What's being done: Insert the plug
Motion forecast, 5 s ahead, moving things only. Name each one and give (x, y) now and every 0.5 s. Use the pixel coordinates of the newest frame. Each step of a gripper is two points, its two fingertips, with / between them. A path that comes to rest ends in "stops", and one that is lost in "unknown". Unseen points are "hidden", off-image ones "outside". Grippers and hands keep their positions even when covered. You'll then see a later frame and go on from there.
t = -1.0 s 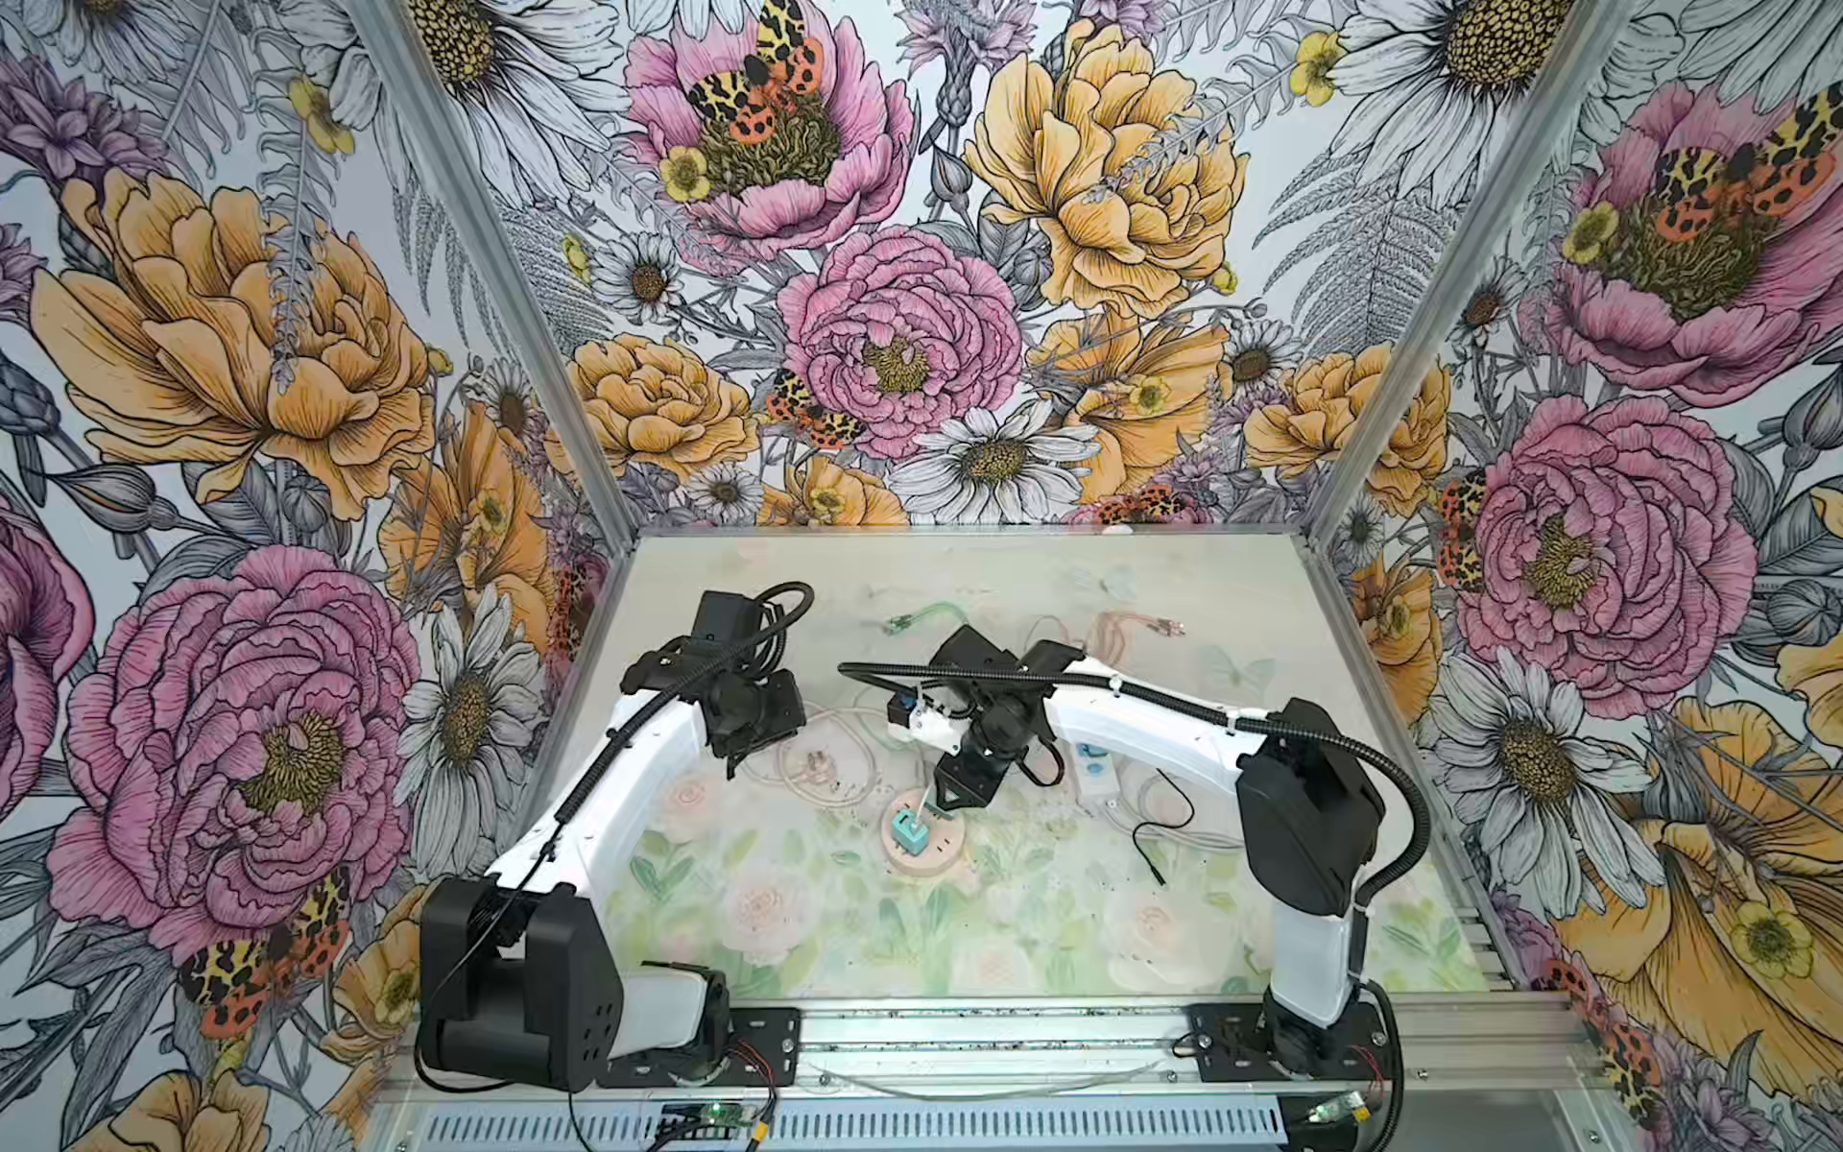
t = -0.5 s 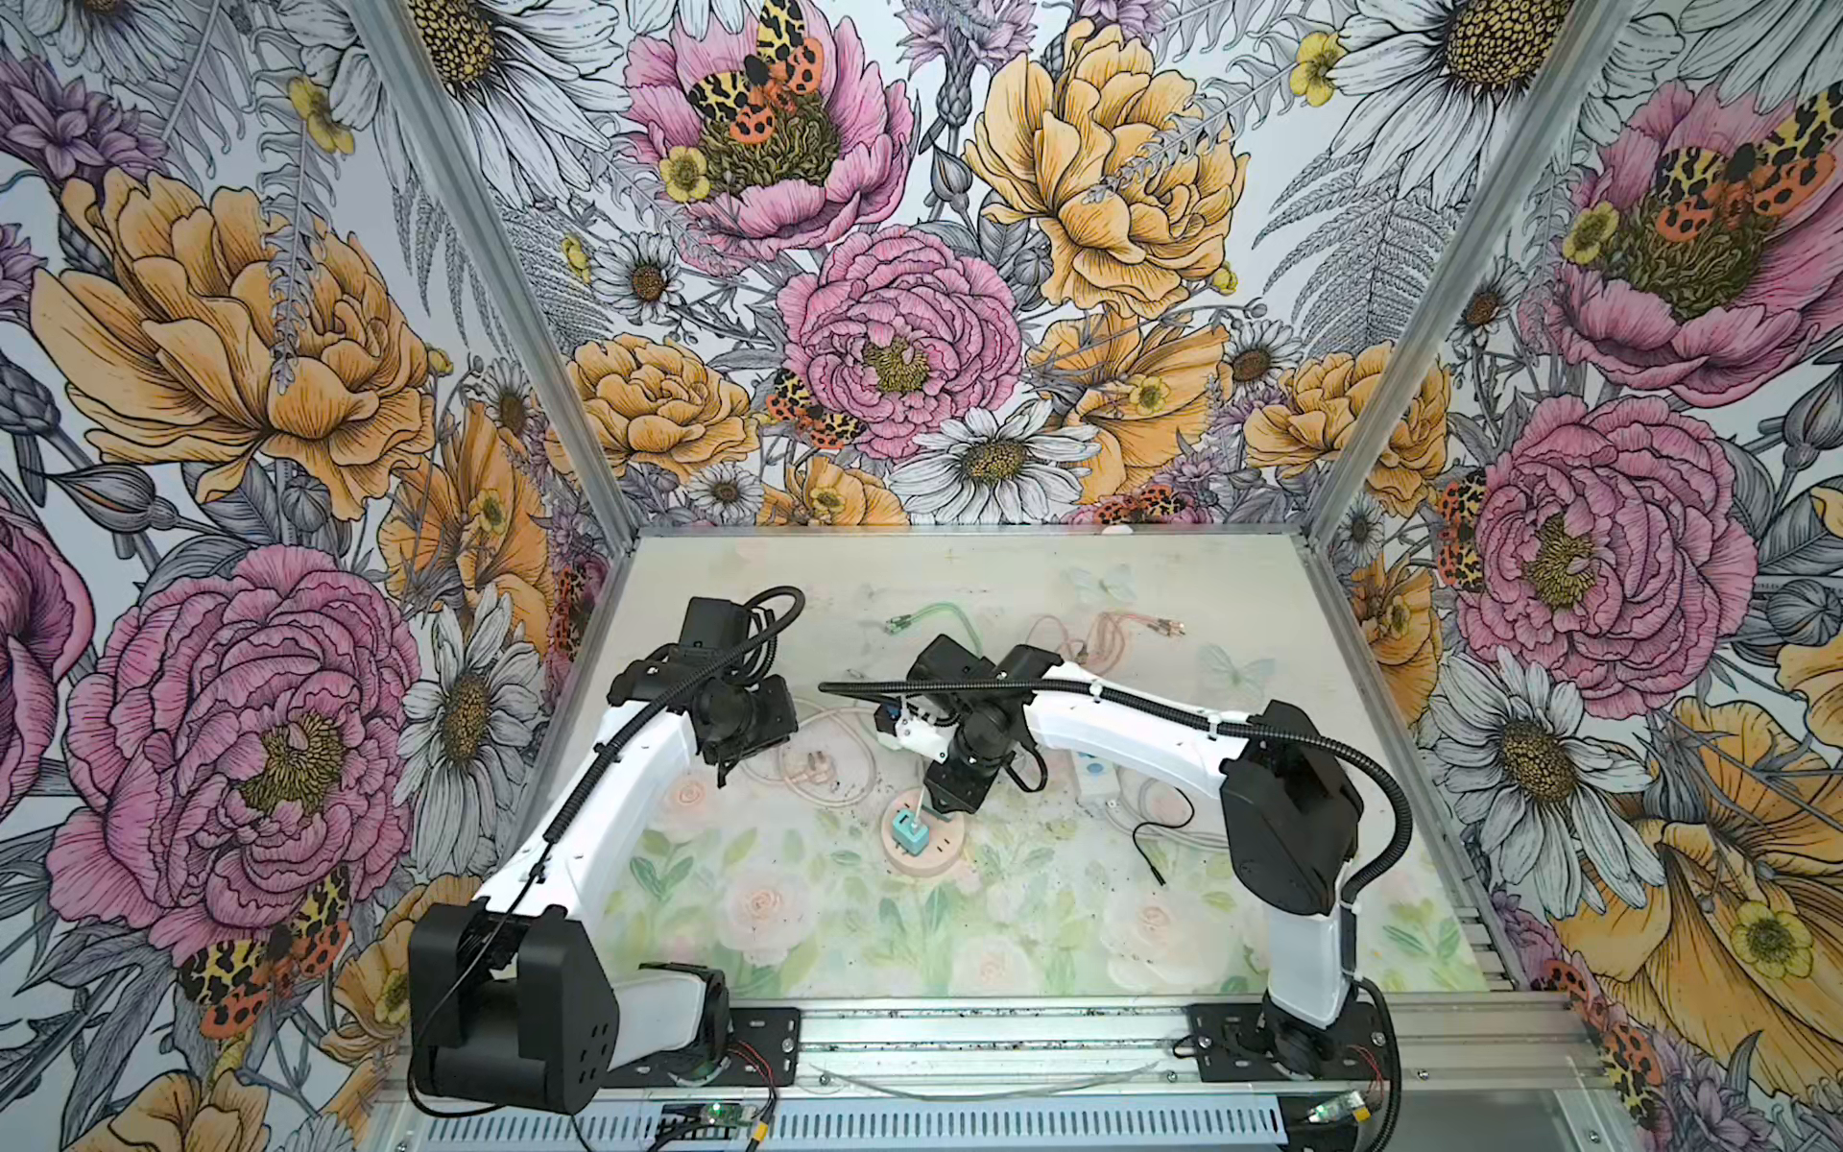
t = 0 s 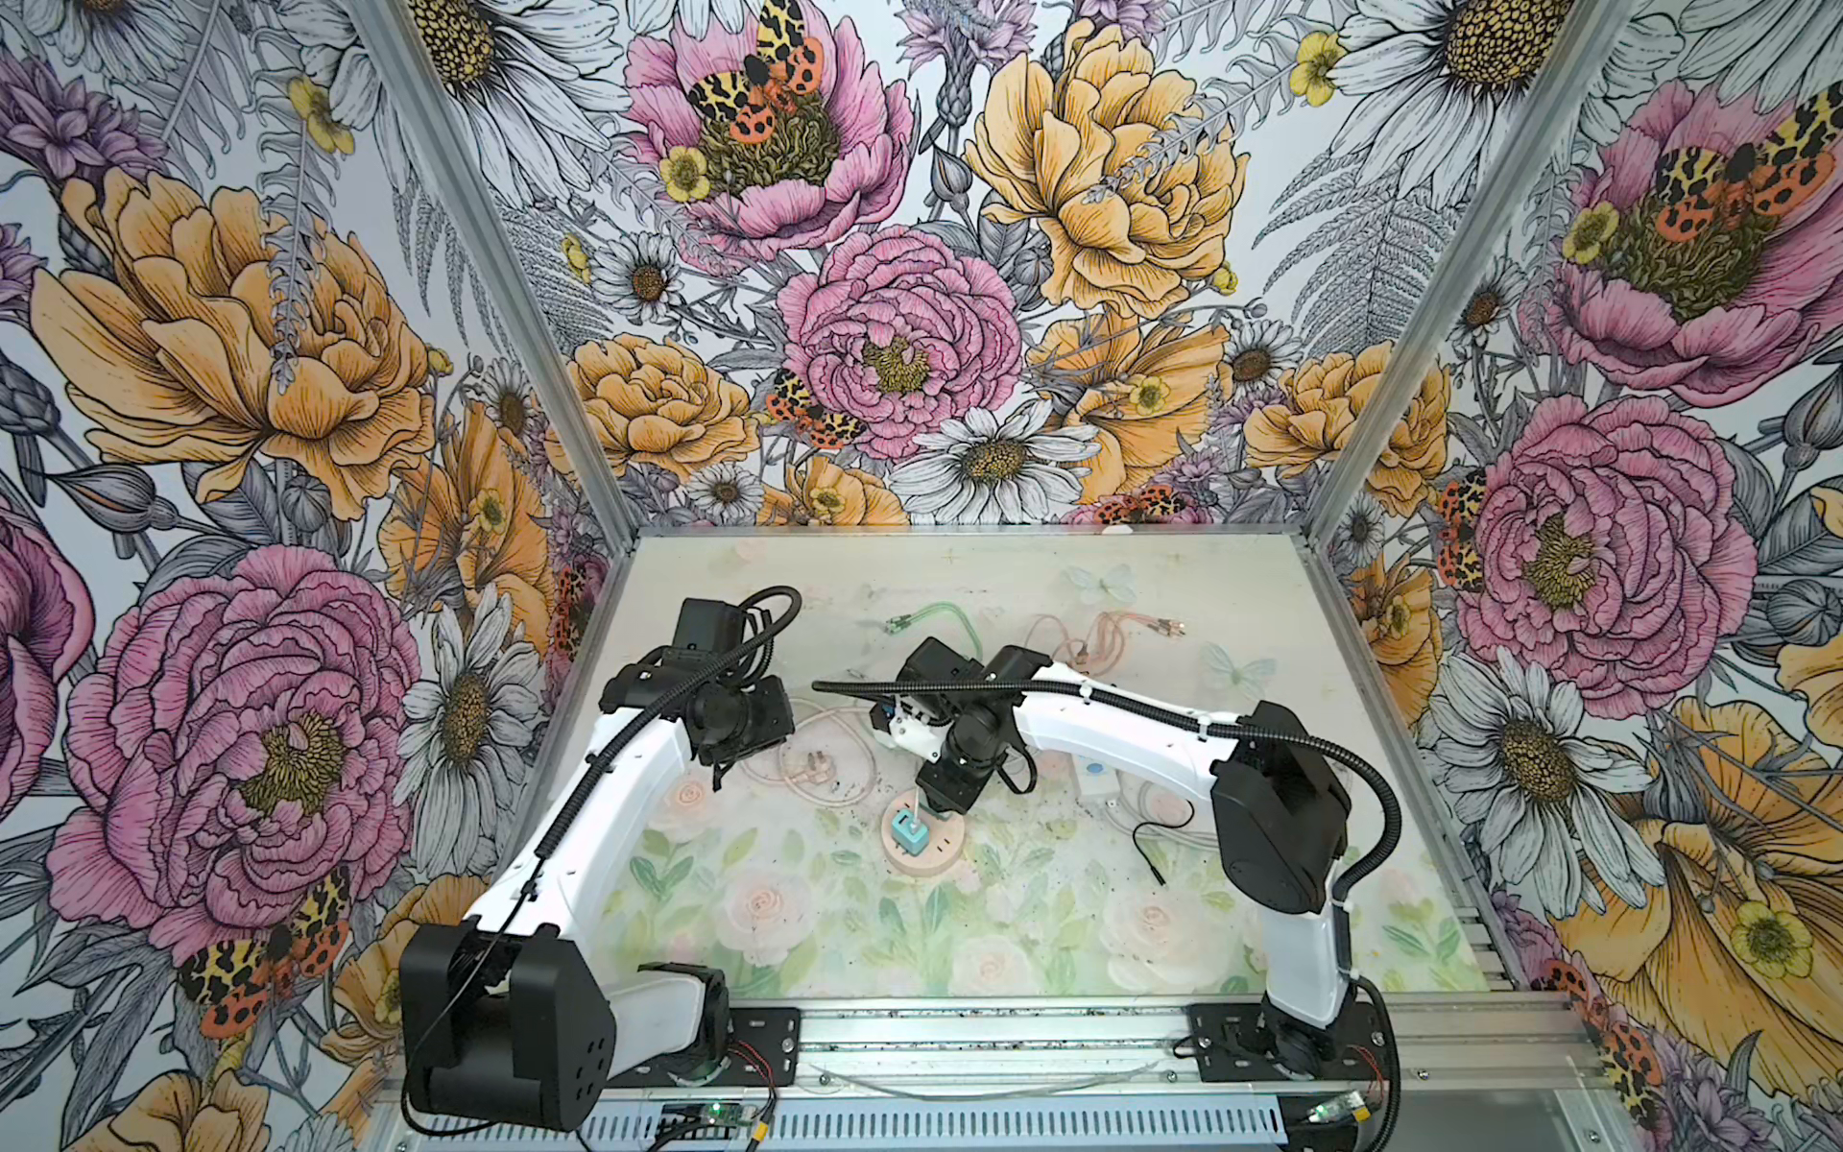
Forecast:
left gripper: (763, 720)/(786, 734) (760, 726)/(783, 740) (757, 729)/(780, 743) (756, 729)/(779, 743) (752, 729)/(775, 743) (752, 729)/(775, 743) (752, 729)/(775, 743) (748, 710)/(771, 725) (714, 634)/(740, 648) (677, 639)/(700, 662) (720, 660)/(749, 683)
right gripper: (930, 806)/(950, 792) (924, 818)/(947, 806) (924, 821)/(947, 809) (924, 822)/(947, 810) (924, 827)/(947, 812) (924, 829)/(947, 815) (939, 844)/(962, 821) (1019, 829)/(1030, 798) (1175, 700)/(1155, 657) (1256, 697)/(1253, 648) (1250, 700)/(1250, 651)

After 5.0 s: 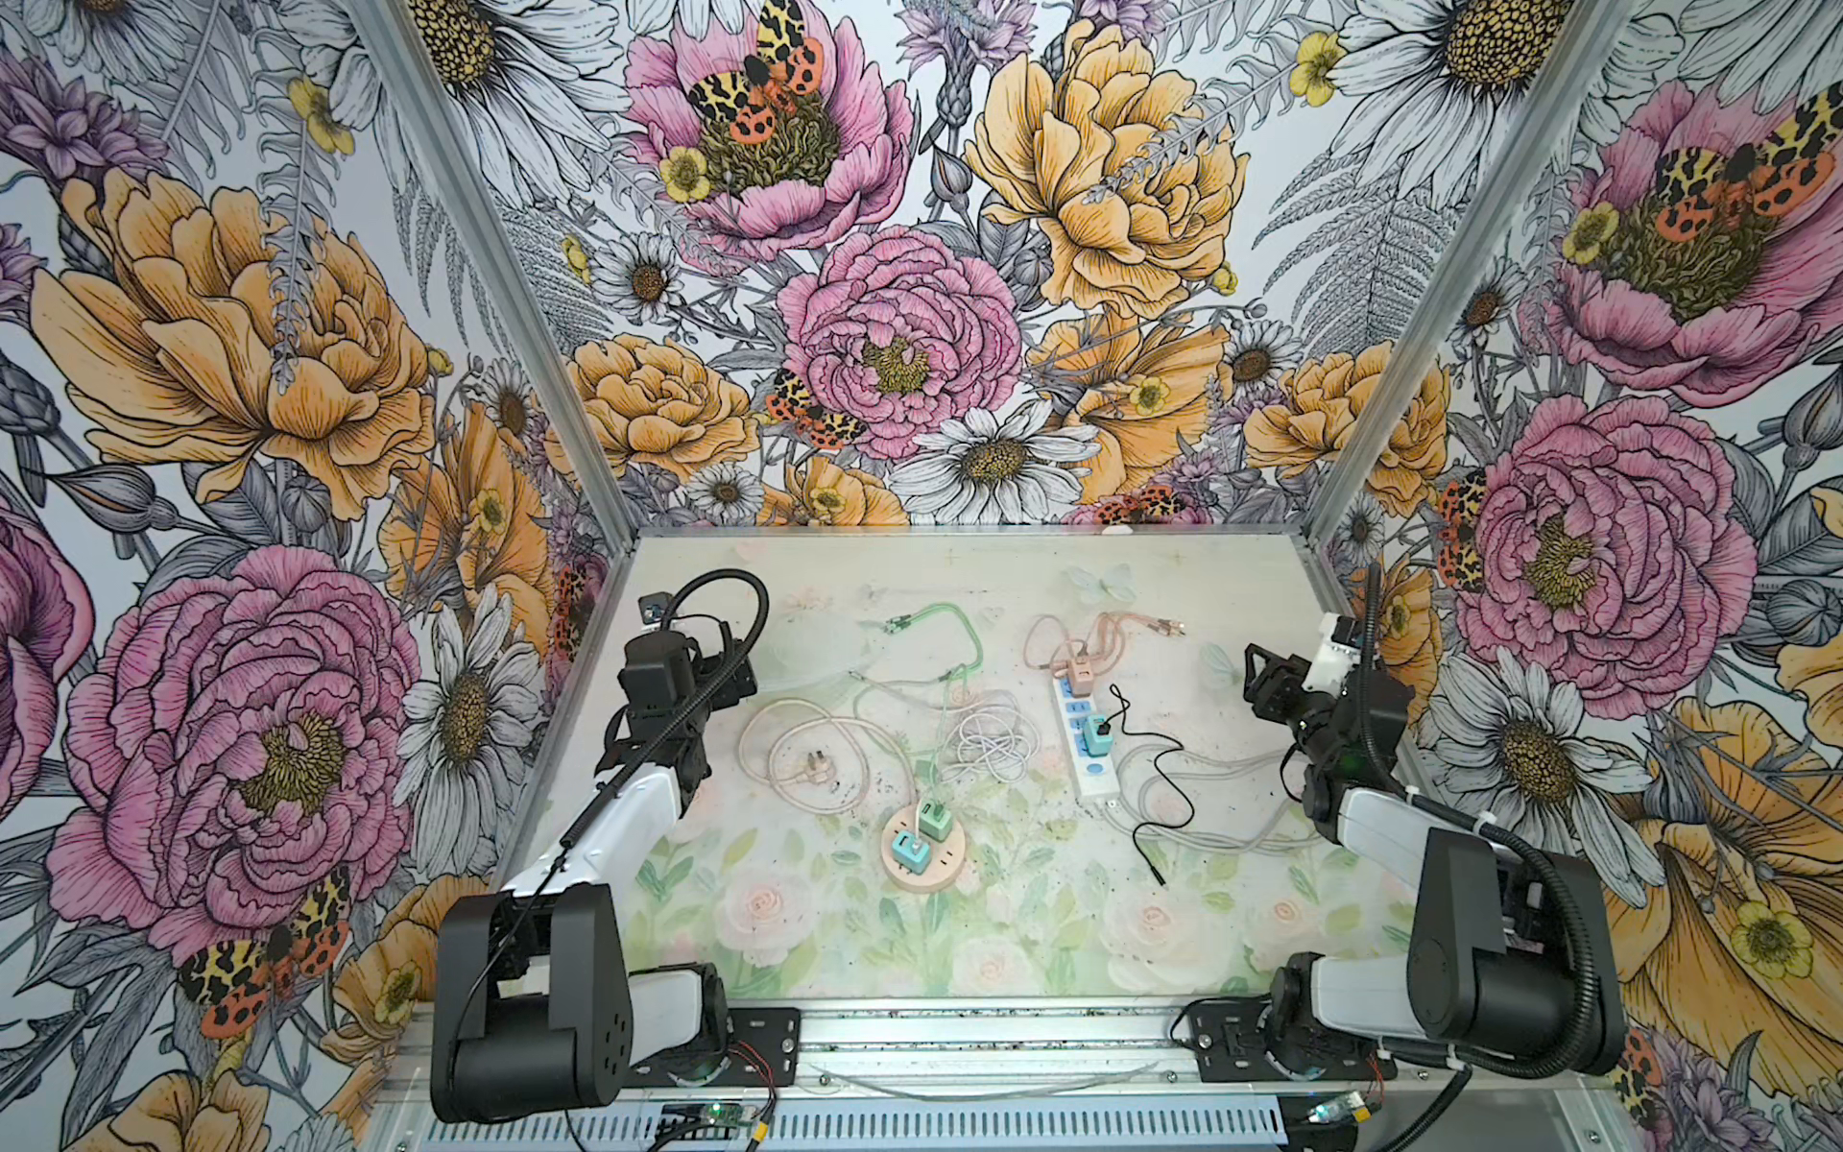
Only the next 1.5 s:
right gripper: (1250, 700)/(1250, 651) (1248, 718)/(1251, 669) (1217, 705)/(1220, 656) (1192, 720)/(1198, 671)

